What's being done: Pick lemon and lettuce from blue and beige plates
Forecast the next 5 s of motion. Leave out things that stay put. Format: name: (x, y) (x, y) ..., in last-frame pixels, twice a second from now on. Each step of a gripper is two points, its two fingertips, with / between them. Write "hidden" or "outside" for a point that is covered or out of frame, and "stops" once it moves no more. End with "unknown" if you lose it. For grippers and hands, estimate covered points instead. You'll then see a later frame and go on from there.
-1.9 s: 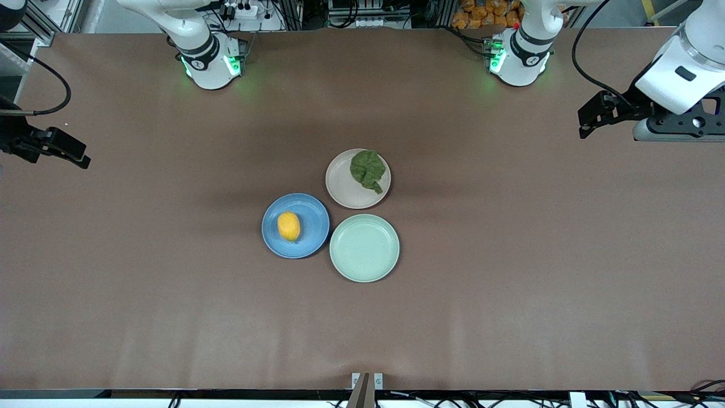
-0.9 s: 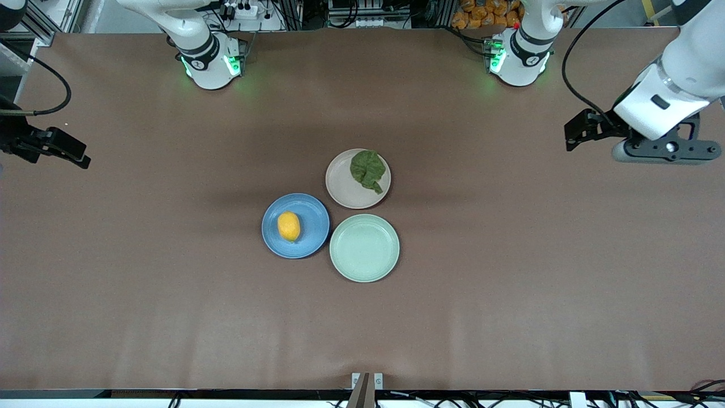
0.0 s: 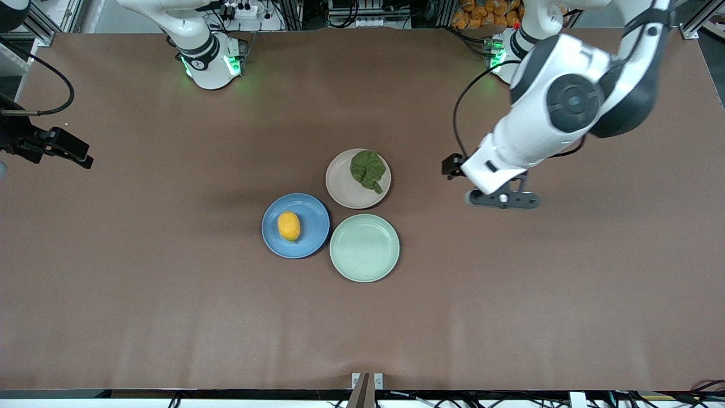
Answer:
green lettuce leaf: (367, 171) hidden hidden hidden hidden hidden (367, 171) (367, 171) hidden hidden (428, 221)
robot's left gripper: (450, 177)/(489, 179) (408, 170)/(443, 175) (377, 164)/(408, 170) (358, 167)/(387, 174) (354, 165)/(381, 172) (354, 167)/(381, 173) (351, 168)/(375, 173) (361, 174)/(367, 176) (364, 179)/(366, 179) (379, 195)/(380, 195) (422, 224)/(424, 224)
robot's right gripper: (43, 159)/(89, 164) (47, 160)/(93, 164) (62, 167)/(106, 171) (113, 176)/(154, 181) (189, 190)/(224, 196) (227, 200)/(259, 205) (253, 211)/(283, 216) (270, 214)/(298, 220) (275, 217)/(303, 222) (277, 220)/(305, 226) (277, 224)/(303, 229)

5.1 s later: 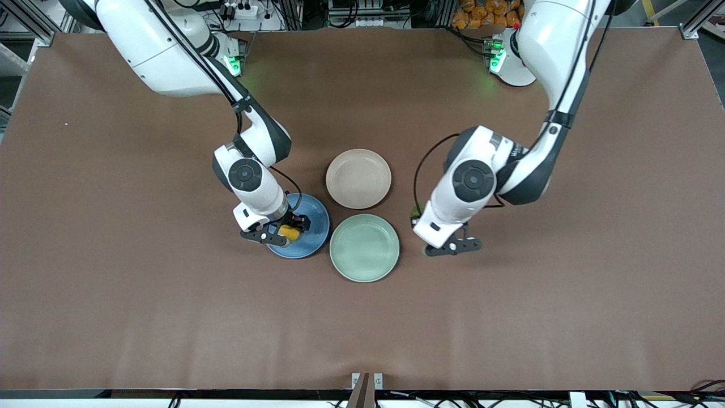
yellow lemon: (288, 231) (286, 233) (259, 234) (216, 231) (188, 225) (172, 216) (169, 213) (177, 214) stops
green lettuce leaf: (428, 221) (470, 241) (495, 253) (506, 269) stops
robot's left gripper: (429, 228)/(430, 228) (475, 247)/(477, 247) (498, 254)/(499, 254) (500, 265)/(521, 264) (504, 255)/(536, 251) (518, 228)/(550, 223) (509, 218)/(542, 214) (512, 208)/(546, 208) (517, 186)/(552, 186) (524, 176)/(560, 174) (539, 185)/(581, 184)
robot's right gripper: (278, 225)/(302, 230) (279, 229)/(299, 233) (252, 228)/(273, 233) (206, 225)/(229, 227) (168, 221)/(190, 220) (152, 212)/(173, 210) (159, 210)/(180, 208) (166, 213)/(187, 210) (167, 214)/(193, 210) (163, 216)/(192, 212) (144, 210)/(176, 206)

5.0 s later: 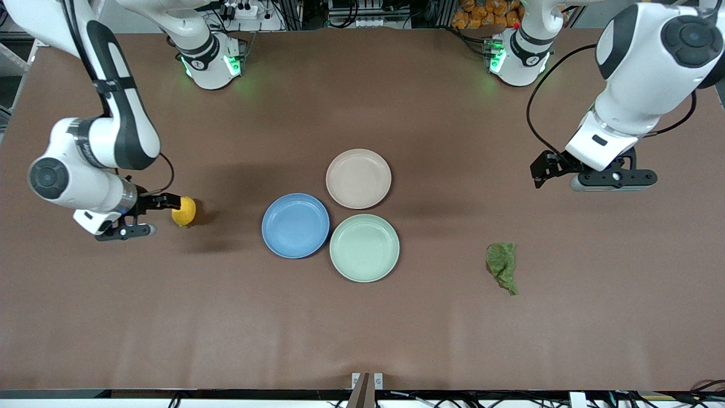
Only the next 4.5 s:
robot's left gripper: (538, 185)/(579, 185) (553, 159)/(598, 161) (566, 137)/(613, 141) (570, 136)/(618, 139) (579, 136)/(628, 138) stops
robot's right gripper: (146, 211)/(177, 206) (122, 204)/(157, 200) (75, 199)/(117, 194) (35, 182)/(82, 178) (11, 158)/(61, 156) (6, 162)/(57, 160) (14, 162)/(64, 160) (38, 154)/(84, 152) (44, 151)/(89, 150) (48, 152)/(92, 151)

